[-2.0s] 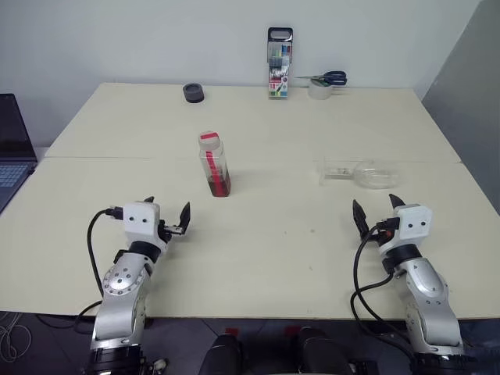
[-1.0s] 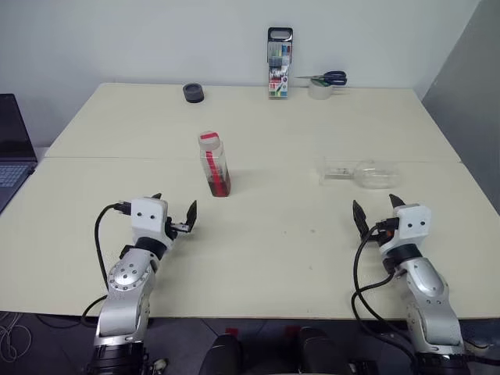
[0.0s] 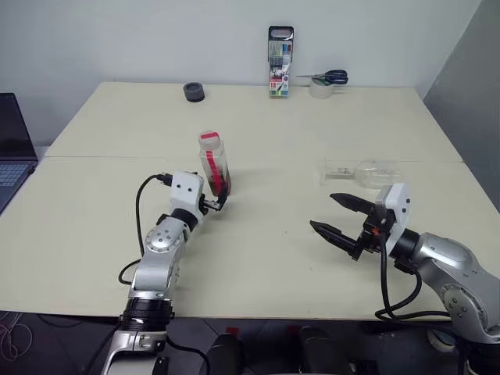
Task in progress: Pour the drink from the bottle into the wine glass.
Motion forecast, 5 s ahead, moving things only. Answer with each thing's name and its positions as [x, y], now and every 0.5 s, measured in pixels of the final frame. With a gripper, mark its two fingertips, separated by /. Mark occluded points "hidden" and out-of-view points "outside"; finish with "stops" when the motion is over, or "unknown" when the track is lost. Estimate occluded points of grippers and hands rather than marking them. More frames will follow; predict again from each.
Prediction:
clear drink bottle with red tape: [215, 166] [215, 166] [215, 166] [215, 166] [216, 165] [229, 170] [277, 189] [286, 196] [285, 198] [284, 196] [283, 193]
bottle cap with red stripe: [209, 139] [209, 139] [209, 139] [210, 139] [212, 139] [223, 145] [278, 163] [288, 170] [288, 174] [287, 170] [287, 167]
left gripper: [196, 172]/[227, 181] [202, 158]/[234, 164] [202, 150]/[233, 155] [203, 149]/[233, 153] [208, 145]/[227, 148] [221, 150]/[241, 155] [286, 166]/[295, 185] [294, 175]/[300, 196] [295, 179]/[301, 200] [295, 175]/[301, 197] [295, 172]/[301, 193]
right gripper: [309, 221]/[330, 195] [308, 218]/[327, 190] [307, 216]/[326, 187] [308, 216]/[327, 187] [309, 216]/[327, 187] [309, 208]/[330, 181] [297, 184]/[325, 159] [278, 174]/[309, 152] [274, 179]/[291, 159] [280, 183]/[294, 160] [283, 182]/[311, 156]

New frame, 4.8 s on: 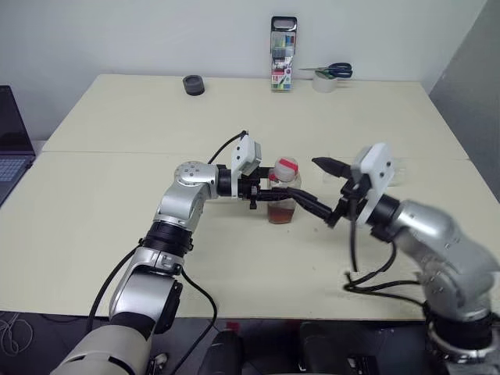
bottle cap with red stripe: [286, 167] [288, 166] [289, 165] [289, 164] [288, 162] [291, 161] stops
right gripper: [286, 188]/[312, 159] [278, 173]/[310, 152] [272, 163]/[301, 148] [273, 163]/[291, 146] [280, 168]/[304, 143] [275, 165]/[308, 145] [276, 158]/[298, 148] [278, 163]/[299, 149] [280, 172]/[303, 149] [280, 167]/[307, 146] [279, 160]/[311, 143]

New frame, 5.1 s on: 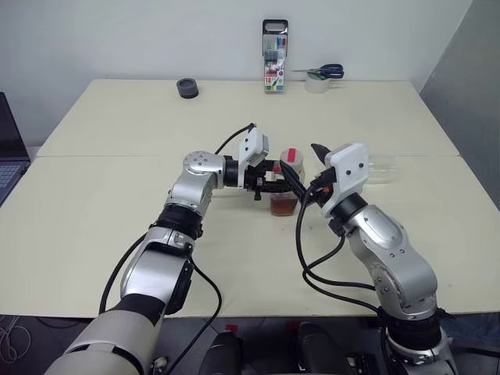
clear drink bottle with red tape: [287, 185] [281, 184] [280, 183] [282, 182] [283, 185] [282, 187] [281, 189] [269, 183] [249, 174] [213, 166] [173, 158]
bottle cap with red stripe: [291, 158] [285, 156] [283, 155] [285, 154] [286, 159] [285, 161] [280, 162] [310, 183] [353, 223] hidden hidden
left gripper: [298, 166]/[302, 187] [293, 165]/[297, 186] [291, 164]/[295, 185] [292, 163]/[297, 184] [293, 166]/[296, 188] [292, 168]/[297, 190] [292, 172]/[296, 194] [278, 166]/[285, 185] [254, 154]/[265, 170] [213, 147]/[227, 157] [167, 140]/[185, 145]
right gripper: [280, 161]/[311, 144] [277, 170]/[306, 149] [273, 168]/[302, 148] [277, 169]/[304, 149] [276, 169]/[301, 148] [275, 166]/[293, 151] [270, 169]/[284, 150] [296, 189]/[316, 173] [333, 228]/[360, 214] [304, 221]/[329, 202] [259, 204]/[279, 176]

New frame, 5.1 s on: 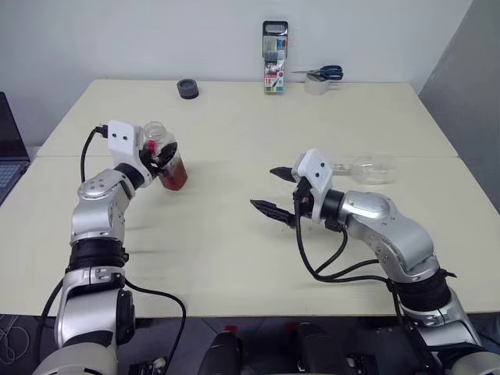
clear drink bottle with red tape: [165, 156] [164, 158] [164, 158] [164, 158] [160, 159] [156, 160] stops
clear wine glass: [359, 170] [359, 170] [359, 170] [359, 170] [357, 168] [353, 167] [350, 166] [348, 161] [338, 156] [304, 161] [255, 166]
left gripper: [158, 139]/[177, 143] [148, 148]/[180, 156] [148, 159]/[180, 170] [148, 187]/[180, 198] [179, 179]/[203, 197] [214, 172]/[229, 197] [236, 168]/[246, 199] [239, 168]/[249, 199] [236, 173]/[248, 203] [218, 185]/[237, 210] [196, 186]/[222, 206]
right gripper: [250, 201]/[270, 170] [245, 201]/[264, 170] [245, 211]/[266, 181] [277, 220]/[299, 195] [294, 193]/[312, 184] [313, 165]/[324, 175] [324, 150]/[329, 168] [325, 155]/[329, 167] [318, 164]/[324, 168] [291, 174]/[299, 171] [247, 180]/[255, 178]

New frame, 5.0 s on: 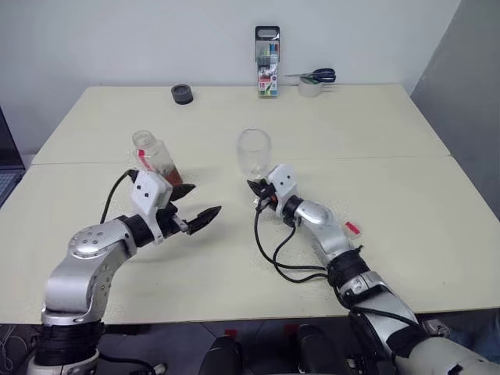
left gripper: [196, 186]/[222, 206] [186, 185]/[212, 205] [186, 180]/[212, 202] [187, 172]/[214, 194] [188, 183]/[216, 204] [157, 197]/[188, 208] [154, 183]/[185, 195] [152, 168]/[184, 183] [148, 160]/[180, 173] [146, 152]/[180, 162] [154, 155]/[177, 162]
right gripper: [247, 180]/[255, 178] [243, 186]/[257, 180] [238, 191]/[264, 172] [251, 189]/[272, 170] [271, 202]/[291, 180] [278, 226]/[297, 194] [272, 234]/[288, 199] [268, 237]/[284, 201] [265, 233]/[281, 196] [262, 230]/[277, 192] [260, 230]/[277, 193]

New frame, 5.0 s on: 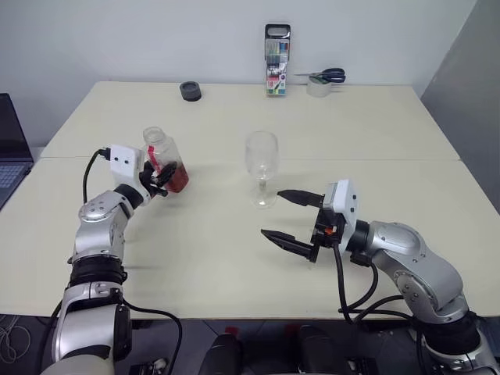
clear drink bottle with red tape: [166, 160] [188, 145] [214, 127] [235, 113] [234, 104] [233, 100] [231, 98] [230, 98] stops
left gripper: [154, 155]/[177, 162] [180, 143]/[196, 143] [208, 130]/[217, 120] [231, 121]/[235, 102] [232, 112]/[237, 92] [230, 107]/[236, 87] [229, 106]/[235, 86] [228, 105]/[235, 86] [227, 104]/[234, 84] stops
right gripper: [260, 230]/[277, 193] [268, 213]/[288, 180] [278, 193]/[301, 164] [286, 175]/[314, 150] [285, 178]/[312, 152] [285, 181]/[310, 154] [284, 182]/[309, 155] [283, 184]/[308, 156] [281, 186]/[306, 158] stops

